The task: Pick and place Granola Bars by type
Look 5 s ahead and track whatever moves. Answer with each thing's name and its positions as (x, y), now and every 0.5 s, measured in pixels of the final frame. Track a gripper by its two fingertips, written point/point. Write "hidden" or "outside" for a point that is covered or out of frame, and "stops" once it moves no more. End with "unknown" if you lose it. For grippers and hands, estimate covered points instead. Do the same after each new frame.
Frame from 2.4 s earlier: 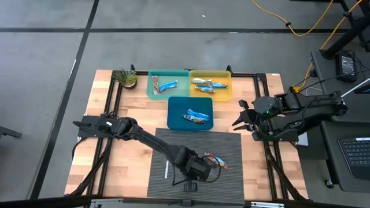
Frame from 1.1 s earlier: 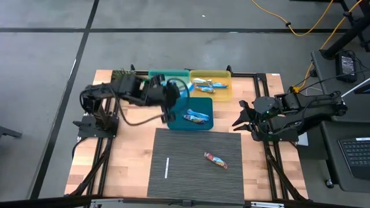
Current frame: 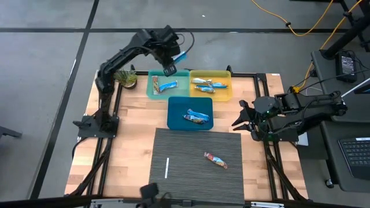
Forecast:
blue-wrapped granola bar: (179, 58) (180, 69) (180, 76) (178, 78) (177, 80) stops
robot's left gripper: (172, 63)/(172, 64) (176, 77)/(176, 78) (174, 79)/(174, 80) (173, 80)/(173, 81) (169, 81)/(170, 83) (170, 78)/(172, 83) (187, 93)/(188, 99) (197, 127)/(195, 134) (208, 144)/(206, 152) (211, 151)/(209, 158) (212, 154)/(210, 163)

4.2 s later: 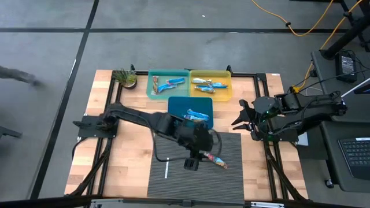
multicoloured granola bar: (216, 161) (216, 161) (216, 161) (217, 161) (218, 149) (219, 135) (214, 111) (188, 68) (178, 66) (176, 74) (175, 82)
robot's left gripper: (210, 149)/(208, 157) (211, 152)/(209, 159) (215, 154)/(213, 164) (213, 155)/(212, 165) (212, 158)/(212, 161) (214, 137)/(214, 138) (210, 115)/(210, 116) (180, 62)/(180, 63) (174, 62)/(175, 62) (169, 82)/(169, 82) (172, 86)/(173, 88)

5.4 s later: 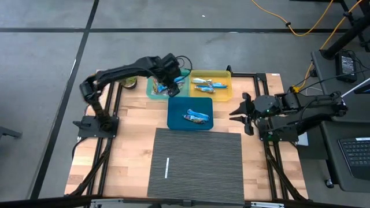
robot's left gripper: (175, 86)/(177, 90) (163, 91)/(163, 91) (139, 105)/(139, 105) (141, 109)/(141, 109) (147, 120)/(147, 120) (148, 122)/(148, 122) stops
robot's right gripper: (230, 119)/(230, 116) (226, 88)/(226, 88) (229, 85)/(229, 84) (230, 93)/(230, 92) (230, 93)/(231, 93) (230, 95)/(230, 95) (229, 105)/(229, 105) (236, 111)/(236, 111) (236, 117)/(236, 117) (232, 123)/(232, 123) (232, 121)/(232, 120)

